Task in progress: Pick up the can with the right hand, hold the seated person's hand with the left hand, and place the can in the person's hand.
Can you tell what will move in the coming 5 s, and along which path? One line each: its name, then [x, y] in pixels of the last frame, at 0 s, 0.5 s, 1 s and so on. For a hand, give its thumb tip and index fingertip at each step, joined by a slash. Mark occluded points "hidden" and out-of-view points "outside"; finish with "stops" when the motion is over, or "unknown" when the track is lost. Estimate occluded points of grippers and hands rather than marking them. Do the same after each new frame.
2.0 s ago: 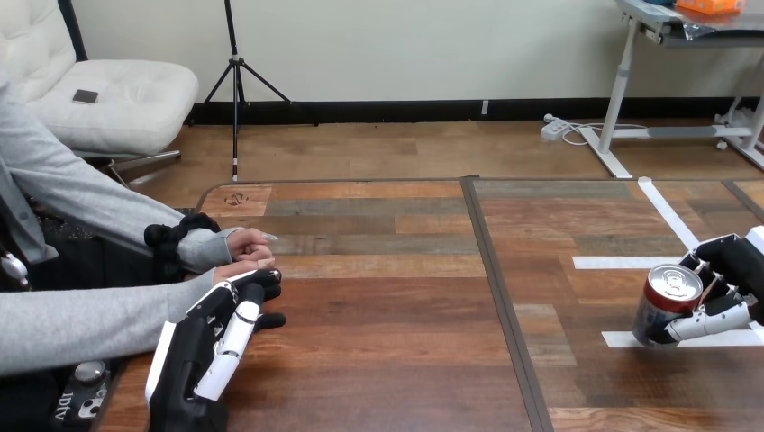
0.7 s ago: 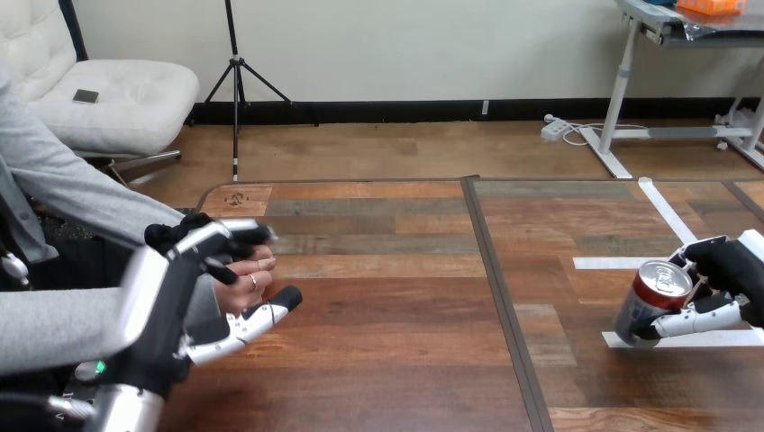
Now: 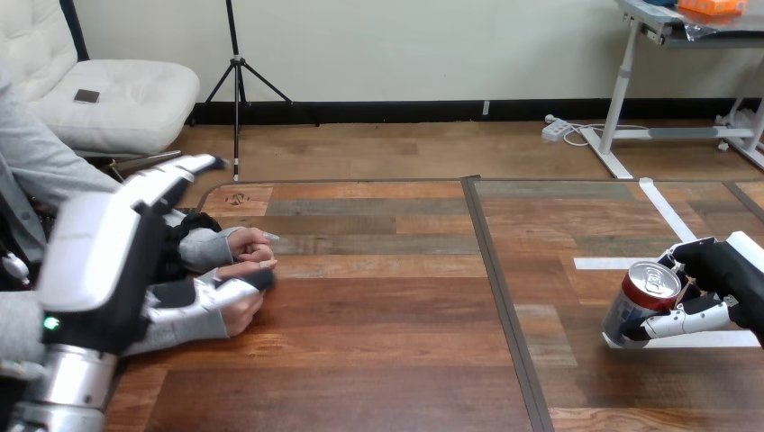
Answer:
red and silver can: [642, 306] [642, 306] [642, 306] [642, 303] [641, 301] [642, 299] [643, 296] stops
left robot hand: [272, 276]/[224, 164] [235, 255]/[192, 141] [226, 267]/[184, 152] [228, 301]/[200, 191] [231, 334]/[217, 231] [229, 358]/[224, 258] [218, 367]/[215, 269] [210, 374]/[209, 276] [206, 371]/[206, 273] [197, 366]/[198, 271] [187, 363]/[188, 272]
human hand (with ring) on the right: [275, 263]/[271, 283] [276, 268]/[273, 288] [276, 276]/[272, 294] [278, 277]/[275, 295] [281, 278]/[278, 296] [283, 279]/[280, 297] [284, 280]/[280, 298] [285, 280]/[281, 298] [287, 281]/[281, 298] stops

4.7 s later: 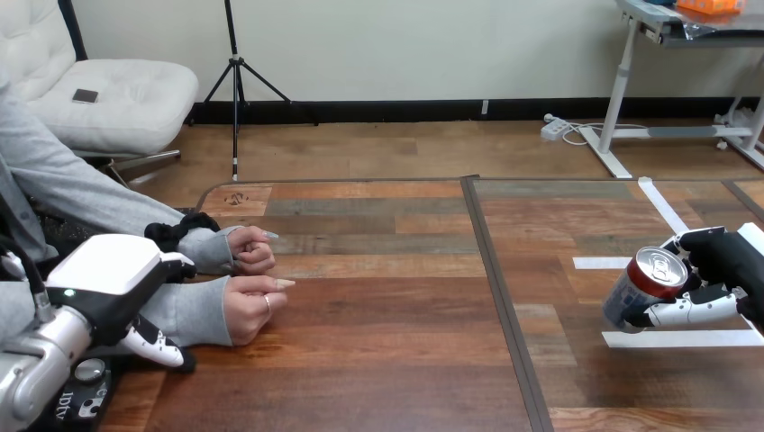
left robot hand: [193, 364]/[195, 270] [182, 362]/[184, 273] [171, 360]/[173, 276] [167, 360]/[170, 279] [168, 360]/[164, 283] [168, 358]/[162, 283] [175, 353]/[169, 281] [181, 347]/[177, 279] [190, 348]/[186, 274] [201, 339]/[196, 266] [215, 326]/[209, 252]
human hand (with ring) on the right: [291, 283]/[285, 300] [293, 282]/[287, 299] [294, 282]/[289, 298] [295, 282]/[289, 298] [296, 282]/[290, 298] [297, 283]/[291, 298] [300, 285]/[294, 301] [303, 286]/[296, 304] [312, 283]/[309, 308] [330, 277]/[338, 297] [344, 256]/[366, 303]

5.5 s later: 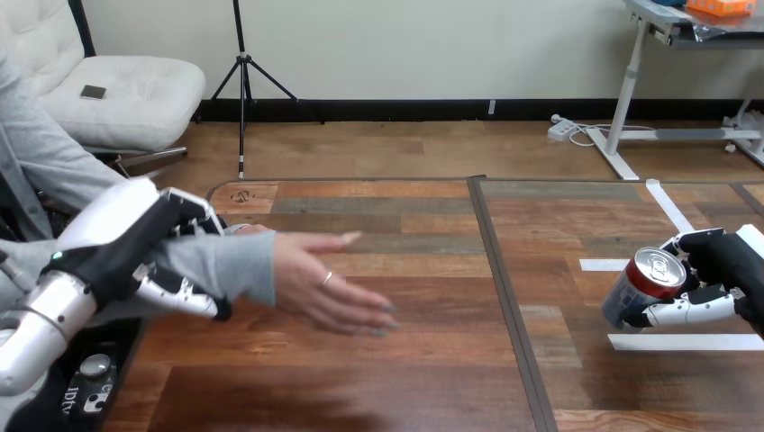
red and silver can: [643, 290] [630, 291] [618, 291] [596, 291] [573, 290] [553, 279] [525, 270] [498, 267] [478, 264] [463, 258] [452, 252]
left robot hand: [229, 313]/[223, 237] [240, 297]/[230, 220] [250, 300]/[240, 223] [259, 298]/[249, 223] [269, 296]/[258, 222] [285, 296]/[271, 223] [295, 304]/[281, 230] [300, 307]/[287, 233] [303, 308]/[290, 237] stops
right robot hand: [624, 320]/[654, 257] [611, 320]/[641, 259] [598, 320]/[629, 258] [577, 319]/[608, 257] [555, 317]/[586, 255] [534, 308]/[563, 245] [505, 299]/[535, 234] [477, 295]/[506, 230] [456, 297]/[482, 228] [438, 295]/[466, 223] [428, 290]/[451, 216]
human hand (with ring) on the right: [358, 235]/[394, 308] [366, 212]/[406, 280] [376, 228]/[412, 292] [384, 227]/[421, 286] [392, 226]/[431, 280] [405, 223]/[448, 271] [414, 227]/[456, 268] [420, 225]/[463, 265] [423, 224]/[469, 266] [423, 224]/[474, 268] [423, 223]/[476, 263]

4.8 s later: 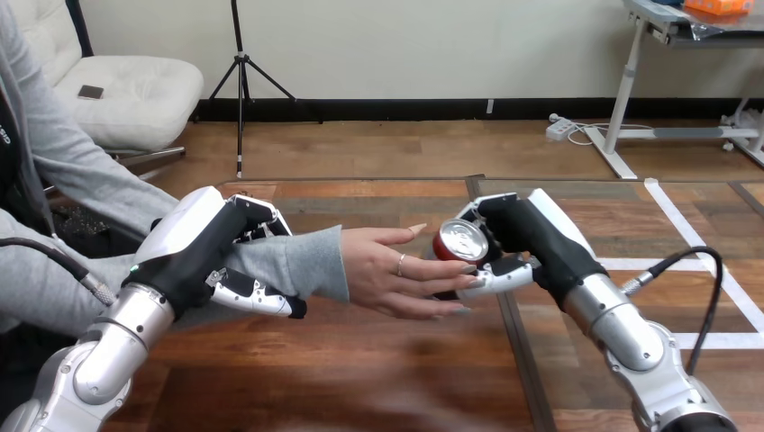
red and silver can: [456, 254] [445, 248] [441, 240] [438, 233] [434, 227] [432, 222] stops
left robot hand: [306, 310]/[291, 239] [306, 310]/[290, 239] [306, 310]/[289, 237] [306, 310]/[289, 237] [307, 309]/[291, 236] [307, 309]/[291, 235] [307, 309]/[291, 235] [302, 308]/[294, 232] [301, 303]/[297, 215] stops
right robot hand: [432, 292]/[457, 218] [421, 286]/[443, 214] [419, 278]/[436, 205] [420, 272]/[431, 198] [420, 266]/[426, 192] stops
human hand (with ring) on the right: [424, 226]/[476, 267] [423, 220]/[475, 255] [423, 216]/[468, 241] [419, 210]/[461, 224] [418, 200]/[449, 216] [413, 195]/[441, 212] [409, 195]/[441, 214] stops

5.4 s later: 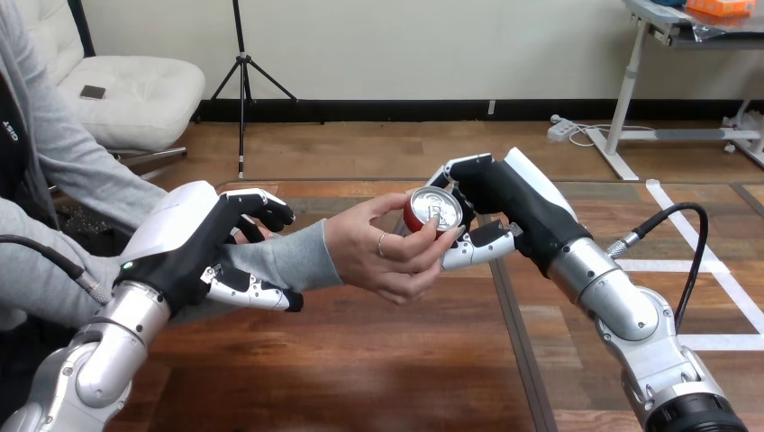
red and silver can: [431, 222] [424, 222] [419, 221] [414, 222] [409, 215] [402, 214] [393, 222] [396, 236] [401, 251] [392, 263] [372, 274]
left robot hand: [301, 303]/[292, 221] [307, 300]/[292, 222] [312, 288]/[294, 222] [313, 278]/[292, 222] [309, 270]/[288, 221] [307, 271]/[286, 221] [306, 273]/[286, 223] [302, 251]/[284, 197] [284, 250]/[270, 202] [266, 257]/[259, 213] [247, 269]/[248, 227]
right robot hand: [421, 264]/[424, 189] [420, 263]/[430, 191] [421, 261]/[431, 189] [424, 245]/[430, 191] [427, 219]/[428, 196] [436, 191]/[425, 203] [454, 185]/[423, 199] [470, 205]/[437, 211] [497, 239]/[455, 233] [513, 262]/[467, 245] [521, 276]/[476, 251]
human hand (with ring) on the right: [413, 193]/[437, 216] [407, 191]/[430, 206] [401, 188]/[422, 197] [395, 185]/[414, 193] [388, 177]/[404, 181] [378, 175]/[393, 174] [369, 185]/[386, 186] [374, 198]/[395, 203] [380, 213]/[402, 223] [372, 227]/[394, 239] [355, 240]/[375, 251]

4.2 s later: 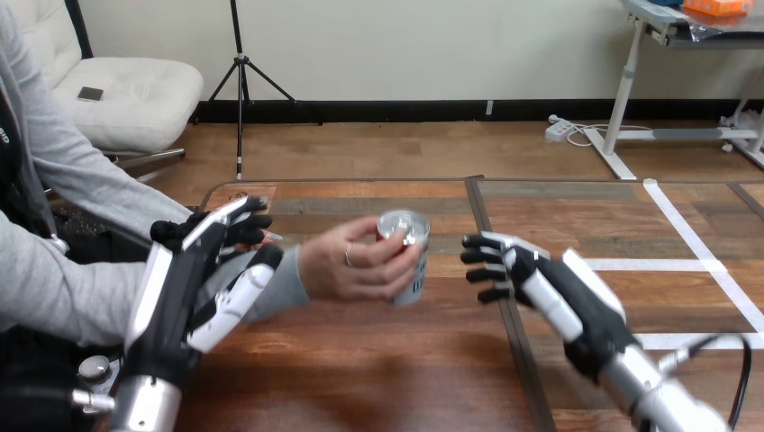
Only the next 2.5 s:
red and silver can: [403, 257] [384, 267] [364, 278] [342, 280] [320, 279] [297, 278]
left robot hand: [277, 249]/[265, 204] [259, 262]/[254, 218] [240, 274]/[243, 232] [235, 279]/[230, 235] [234, 281]/[216, 236] [233, 283]/[202, 236]
right robot hand: [507, 253]/[462, 241] [516, 268]/[471, 248] [525, 282]/[479, 254] [537, 283]/[484, 255] [549, 281]/[487, 255] [562, 278]/[491, 255]
human hand (with ring) on the right: [382, 220]/[405, 232] [365, 233]/[386, 243] [348, 246]/[368, 255] [326, 248]/[346, 257] [301, 248]/[323, 256] [277, 248]/[300, 255]

